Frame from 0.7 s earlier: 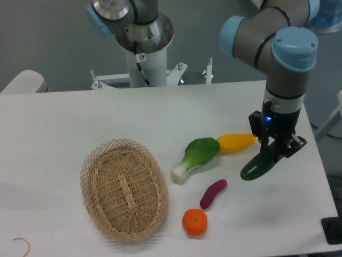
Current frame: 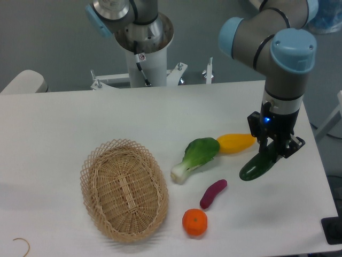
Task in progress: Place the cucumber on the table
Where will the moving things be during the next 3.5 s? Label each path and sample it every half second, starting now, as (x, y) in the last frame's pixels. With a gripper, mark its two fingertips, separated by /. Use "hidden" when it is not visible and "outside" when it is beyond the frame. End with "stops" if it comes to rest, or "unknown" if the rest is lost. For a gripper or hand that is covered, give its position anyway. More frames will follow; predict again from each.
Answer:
dark green cucumber: (261, 162) (260, 181) (259, 200) (257, 216) (254, 210) (254, 207) (254, 206) (254, 204)
gripper: (271, 157)/(267, 154) (267, 162)/(263, 159) (266, 193)/(261, 190) (265, 212)/(260, 210) (263, 205)/(259, 202) (262, 204)/(255, 199) (277, 209)/(251, 192) (294, 198)/(263, 181)

